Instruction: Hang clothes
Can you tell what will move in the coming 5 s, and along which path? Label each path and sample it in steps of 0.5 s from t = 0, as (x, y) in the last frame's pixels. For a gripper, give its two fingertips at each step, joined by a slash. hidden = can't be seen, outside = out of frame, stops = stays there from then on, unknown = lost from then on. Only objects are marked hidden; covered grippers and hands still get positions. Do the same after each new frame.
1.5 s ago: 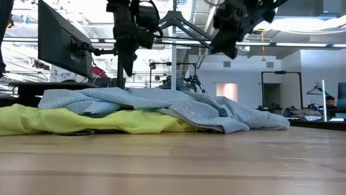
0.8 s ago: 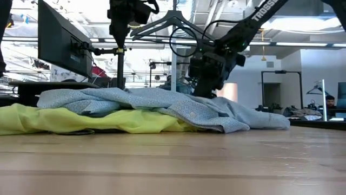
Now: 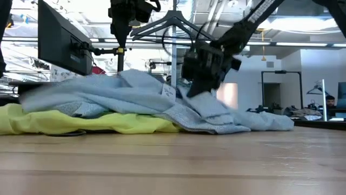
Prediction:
light blue collared shirt on hanger: (159, 103) (166, 91) (172, 79) (172, 72) (169, 68) (170, 63) (176, 66) stops
yellow t-shirt on hanger: (96, 119) (96, 119) (96, 119) (97, 119) (98, 119) (104, 119) stops
robot's left gripper: (122, 46)/(123, 42) (134, 22)/(135, 17) outside (141, 1)/outside outside (142, 0)/outside (142, 0)/outside (142, 0)/outside (143, 14)/(145, 12) (124, 48)/(126, 45) (72, 71)/(76, 68)
robot's right gripper: (188, 99)/(188, 102) (192, 44)/(191, 46) (186, 23)/(186, 24) (175, 24)/(176, 25) (179, 12)/(179, 13) (187, 12)/(188, 13) (189, 20)/(190, 21) (194, 25)/(200, 28) (217, 17)/(223, 20) (224, 28)/(224, 36) (226, 59)/(224, 67)

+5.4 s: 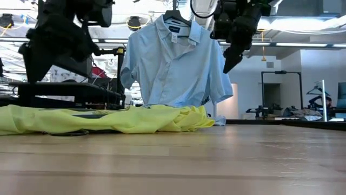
yellow t-shirt on hanger: (104, 119) (104, 119) (112, 121) (103, 104) (111, 66) (118, 65) (117, 65) (116, 65) (121, 65) (134, 63) (150, 59)
robot's left gripper: (33, 81)/(38, 78) (25, 113)/(29, 111) (55, 134)/(61, 128) (89, 76)/(90, 74) (116, 11)/(117, 9) (125, 0)/outside (124, 2)/(125, 0) (127, 1)/outside outside (121, 18)/(125, 14) (118, 13)/(123, 10)
robot's right gripper: (227, 64)/(224, 72) (224, 63)/(222, 71) (223, 62)/(220, 70) (217, 46)/(215, 55) (209, 15)/(205, 26) (197, 13)/(191, 25) (197, 18)/(195, 21) (198, 21)/(194, 29) (195, 23)/(193, 26) (195, 23)/(195, 25) (188, 16)/(188, 17)

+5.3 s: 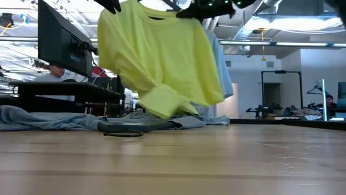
yellow t-shirt on hanger: (159, 57) (158, 63) (161, 67) (167, 68) (163, 69) (164, 69) (167, 69) (168, 69) (168, 69) (168, 69) hidden
gray t-shirt on hanger: (103, 119) (103, 119) (103, 119) (103, 119) (103, 119) (103, 119) (103, 119) (113, 114) (125, 108) (138, 102) (144, 91)
robot's left gripper: (116, 14)/(121, 12) (116, 14)/(120, 13) (116, 14)/(120, 13) (113, 19)/(117, 18) (120, 48)/(125, 46) (101, 72)/(107, 68) (113, 92)/(110, 89) (108, 95)/(108, 90) (103, 94)/(105, 88) (107, 57)/(107, 47) outside
robot's right gripper: (177, 16)/(177, 17) (176, 23)/(176, 24) (181, 30)/(182, 33) (197, 40)/(199, 45) (196, 43)/(197, 50) (191, 73)/(188, 83) (177, 82)/(172, 92) (166, 113)/(160, 111) (171, 144)/(167, 142) (169, 100)/(168, 100) (163, 17)/(162, 21)

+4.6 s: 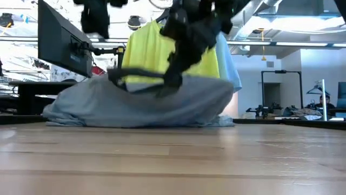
gray t-shirt on hanger: (141, 101) (145, 89) (150, 76) (155, 64) (153, 64) (152, 64) (154, 64) (159, 64) (163, 64) stops
robot's left gripper: (109, 38)/(109, 28) outside outside outside outside (111, 3)/(110, 2) (129, 12)/(129, 11) (146, 26)/(147, 26) (139, 7)/(139, 6) (138, 5)/(138, 4) (137, 14)/(137, 12)
robot's right gripper: (167, 79)/(166, 80) (164, 5)/(163, 10) outside outside outside outside outside outside/(213, 3) (215, 17)/(212, 27) (203, 18)/(201, 27) (201, 24)/(201, 25)

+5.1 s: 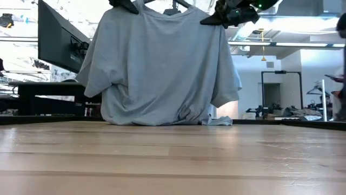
gray t-shirt on hanger: (161, 64) (163, 65) (164, 67) (167, 69) (170, 63) (167, 67) (163, 70) (167, 70) stops
robot's left gripper: (135, 18)/(136, 15) (135, 13)/(138, 11) (142, 16)/(142, 12) outside outside outside outside (143, 4)/(145, 1) (141, 26)/(142, 23) (148, 40)/(149, 35) (155, 56)/(158, 50)
robot's right gripper: (201, 23)/(201, 24) (203, 22)/(203, 23) (201, 27)/(200, 28) (202, 30)/(202, 31) (201, 19)/(201, 20) (189, 26)/(189, 27) (188, 33)/(188, 34) (194, 34)/(195, 39) (222, 36)/(226, 41) (226, 61)/(225, 67) (229, 74)/(231, 81)

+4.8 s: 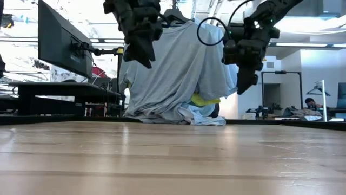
yellow t-shirt on hanger: (170, 69) (170, 69) (170, 69) (170, 69) (170, 69) (170, 69) (170, 69) (171, 69) (177, 67) stops
gray t-shirt on hanger: (170, 70) (170, 70) (170, 70) (170, 70) (170, 70) (170, 70) (170, 70) (171, 70) (178, 68) (179, 62) (177, 56)
robot's left gripper: (150, 65)/(153, 59) (152, 40)/(155, 35) (145, 34)/(148, 30) (144, 22)/(146, 17) (143, 21)/(146, 17) (142, 24)/(144, 20) stops
robot's right gripper: (237, 87)/(238, 93) (220, 23)/(222, 29) (222, 53)/(225, 57) (223, 14)/(226, 18) (233, 43)/(237, 44) (206, 34)/(210, 34) (202, 33)/(206, 33) (195, 33)/(198, 34) (194, 31)/(195, 31) (199, 16)/(199, 16) outside

